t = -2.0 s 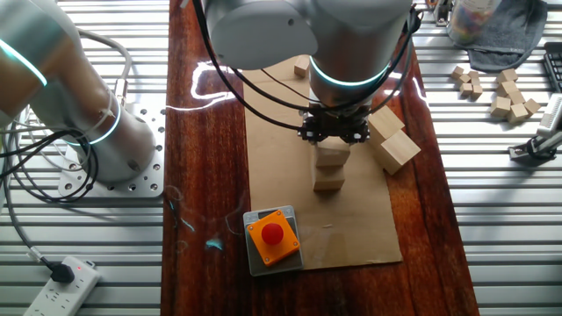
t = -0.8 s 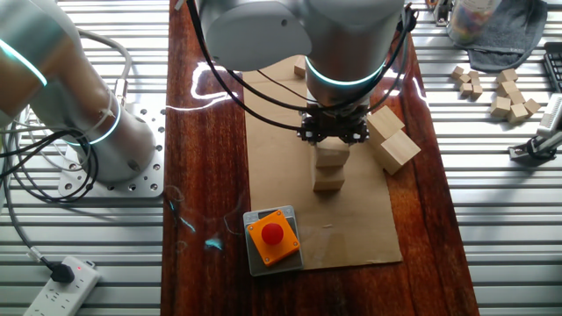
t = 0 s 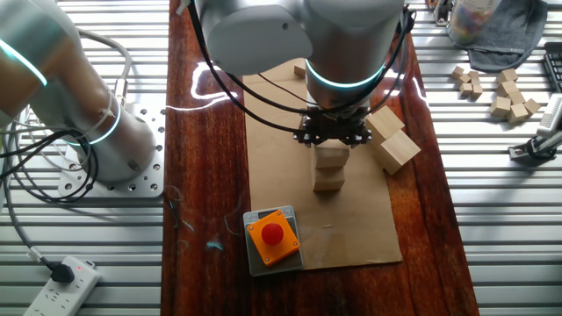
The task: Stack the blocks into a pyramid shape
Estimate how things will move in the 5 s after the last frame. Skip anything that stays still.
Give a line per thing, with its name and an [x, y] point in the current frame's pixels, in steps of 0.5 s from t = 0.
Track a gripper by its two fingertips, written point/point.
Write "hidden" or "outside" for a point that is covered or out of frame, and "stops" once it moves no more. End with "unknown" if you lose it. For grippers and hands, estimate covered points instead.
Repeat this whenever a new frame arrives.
gripper: [313, 144]/[349, 144] [312, 144]/[351, 145] [306, 139]/[352, 140] [306, 139]/[352, 140] [306, 139]/[352, 140] [306, 139]/[352, 140] [306, 138]/[353, 140] [298, 129]/[340, 133] [308, 131]/[350, 138] [341, 151]/[364, 158] [355, 161]/[355, 161]

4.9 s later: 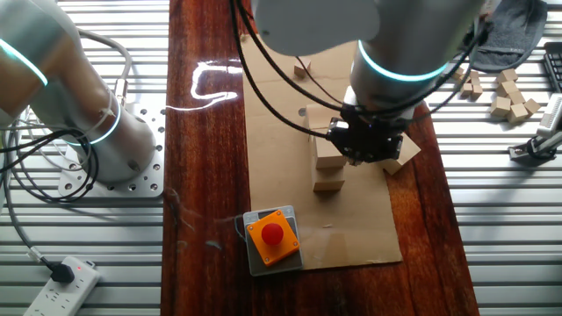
gripper: [354, 162]/[356, 162] [353, 158]/[353, 158] [355, 156]/[355, 156] [355, 156]/[355, 156] [354, 156]/[354, 156] [354, 155]/[354, 155] [386, 167]/[386, 167] [404, 186]/[413, 187] [397, 176]/[417, 174] [396, 170]/[415, 164] [392, 166]/[413, 155]

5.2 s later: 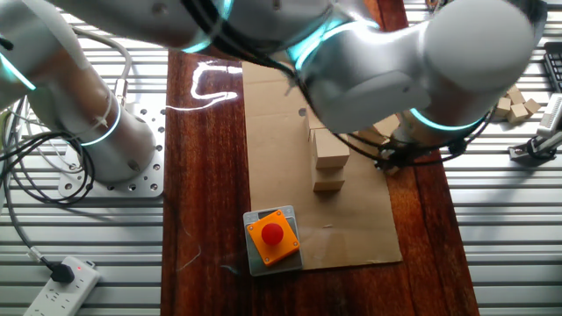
gripper: [390, 166]/[414, 154] [387, 160]/[412, 147] [385, 161]/[414, 141] [383, 161]/[413, 139] [381, 162]/[411, 140] [379, 161]/[409, 138] [381, 161]/[409, 137] [378, 163]/[411, 134] [379, 166]/[413, 135] [381, 167]/[410, 139] [382, 166]/[407, 141]

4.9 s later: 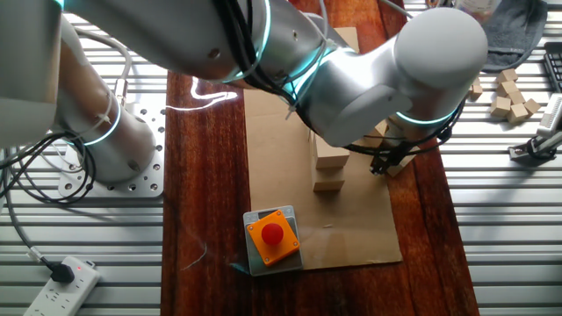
wooden cube: [396, 154] [395, 155] [395, 155] [399, 161] [406, 170] [409, 177] [393, 160] [380, 147] [368, 135] [356, 123] [354, 121]
gripper: [382, 167]/[407, 142] [382, 166]/[407, 143] [383, 163]/[404, 146] [386, 168]/[408, 152] [391, 176]/[415, 161] [393, 181]/[419, 167] [383, 172]/[414, 164] [359, 141]/[392, 141] [339, 116]/[372, 121] stops

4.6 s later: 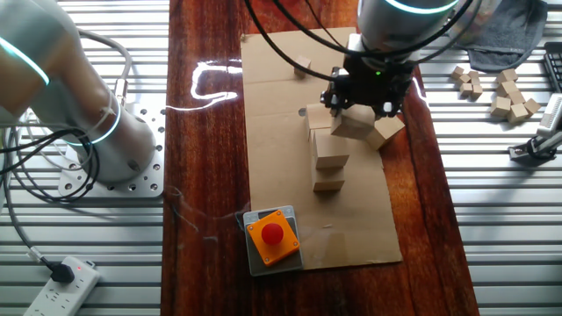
wooden cube: [354, 121] [354, 121] [354, 121] [354, 121] [346, 114] [335, 105] [332, 101] [331, 104] [333, 108] [335, 111] [334, 114]
gripper: [338, 113]/[371, 119] [338, 113]/[371, 119] [338, 113]/[371, 120] [339, 113]/[371, 120] [337, 110]/[370, 117] [319, 96]/[351, 102] [319, 93]/[350, 97] [317, 99]/[347, 100] [322, 105]/[353, 106] [321, 107]/[351, 107] [321, 110]/[351, 110]

